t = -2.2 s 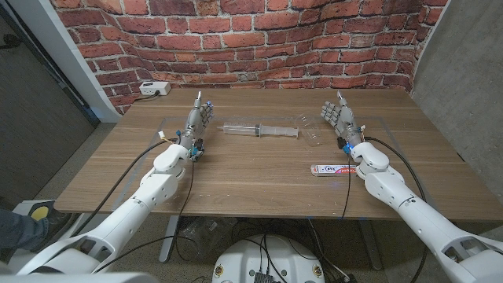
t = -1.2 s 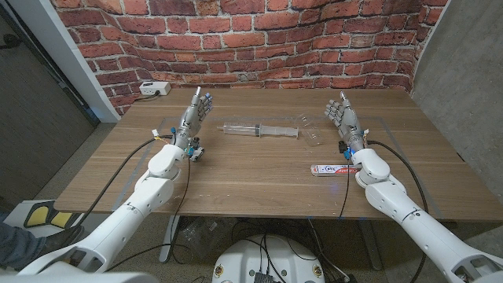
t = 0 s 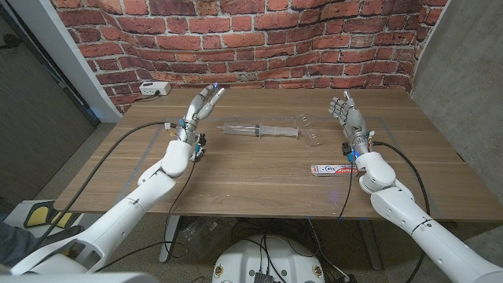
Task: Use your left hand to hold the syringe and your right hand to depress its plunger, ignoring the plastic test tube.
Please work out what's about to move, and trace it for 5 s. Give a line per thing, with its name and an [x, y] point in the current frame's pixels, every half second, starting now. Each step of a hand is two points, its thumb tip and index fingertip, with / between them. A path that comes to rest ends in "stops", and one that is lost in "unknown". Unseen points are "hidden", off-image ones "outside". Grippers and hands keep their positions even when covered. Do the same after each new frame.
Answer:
left robot hand: [223, 89]/[216, 84] [232, 96]/[220, 86] [239, 101]/[227, 89] [243, 108]/[232, 93] [239, 116]/[234, 97] [238, 122]/[236, 101] [237, 124]/[237, 105] [238, 124]/[239, 107] [240, 127]/[242, 111] [242, 131]/[246, 116] [245, 134]/[250, 119]

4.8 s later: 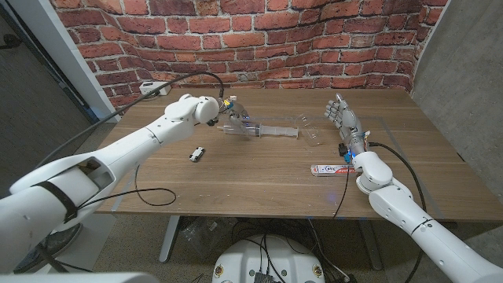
large clear syringe: [259, 130] [259, 130] [259, 130] [259, 130] [259, 130] [259, 130] [256, 129] [254, 126] [251, 123] [248, 119] [248, 112]
left robot hand: [244, 133]/[249, 118] [246, 135]/[250, 121] [247, 137]/[250, 123] [248, 137]/[251, 124] [250, 136]/[253, 124] [251, 135]/[255, 125] [247, 134]/[251, 124] [245, 131]/[248, 121] [242, 128]/[244, 117] [239, 125]/[240, 113] [239, 120]/[238, 107]

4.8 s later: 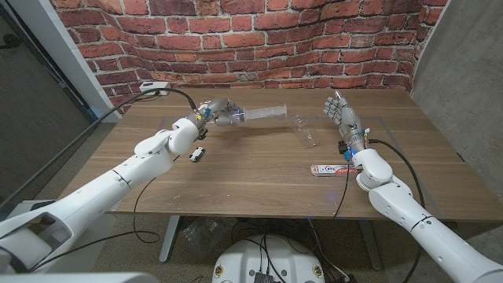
large clear syringe: [247, 115] [250, 107] [254, 100] [257, 96] [260, 94] [261, 94] stops
left robot hand: [238, 122]/[237, 110] [241, 117]/[239, 103] [243, 113]/[240, 96] [246, 110]/[242, 93] [249, 110]/[245, 92] [251, 111]/[246, 92] [252, 111]/[248, 93] stops
right robot hand: [336, 90]/[329, 97] [331, 87]/[327, 89] [326, 84]/[325, 80] [321, 79]/[321, 73] [316, 75]/[316, 67] [308, 75]/[312, 65] [303, 77]/[306, 64] [300, 79]/[302, 66] [299, 80]/[300, 68] stops

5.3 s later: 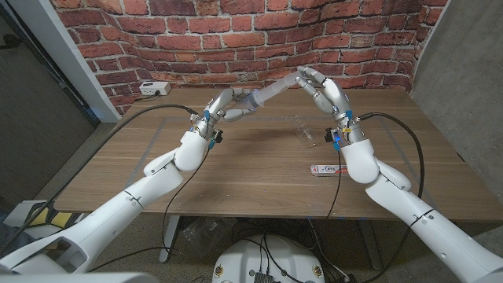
large clear syringe: [263, 94] [261, 96] [258, 98] [256, 99] [254, 100] [252, 101] stops
right robot hand: [296, 79]/[298, 68] [293, 81]/[294, 72] [289, 83]/[289, 75] [285, 86]/[285, 78] [281, 89]/[281, 81] [277, 91]/[276, 84] [272, 94]/[271, 87] [268, 96]/[266, 90] [267, 96]/[266, 90] [268, 97]/[267, 90] [272, 95]/[271, 90]

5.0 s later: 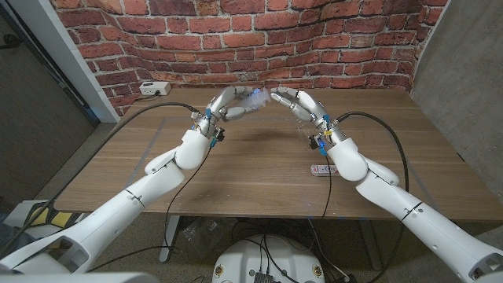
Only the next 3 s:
right robot hand: [272, 95]/[271, 90] [281, 90]/[280, 85] [290, 88]/[286, 85] [299, 86]/[293, 85] [307, 84]/[299, 86] stops

